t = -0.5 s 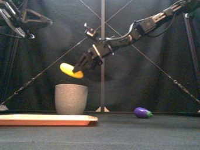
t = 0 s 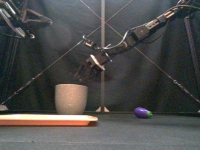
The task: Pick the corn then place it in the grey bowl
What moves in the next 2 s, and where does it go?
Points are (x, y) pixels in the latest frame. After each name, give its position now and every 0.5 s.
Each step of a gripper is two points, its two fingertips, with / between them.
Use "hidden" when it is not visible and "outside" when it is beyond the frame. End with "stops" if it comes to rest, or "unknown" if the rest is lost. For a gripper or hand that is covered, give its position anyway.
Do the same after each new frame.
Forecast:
left gripper: (52, 22)/(51, 24) (52, 21)/(51, 23) (51, 19)/(51, 21) (50, 17)/(50, 19) (50, 16)/(49, 18)
right gripper: (74, 79)/(80, 81) (90, 30)/(92, 37) (119, 25)/(117, 34) (149, 19)/(142, 31) (166, 16)/(156, 29)

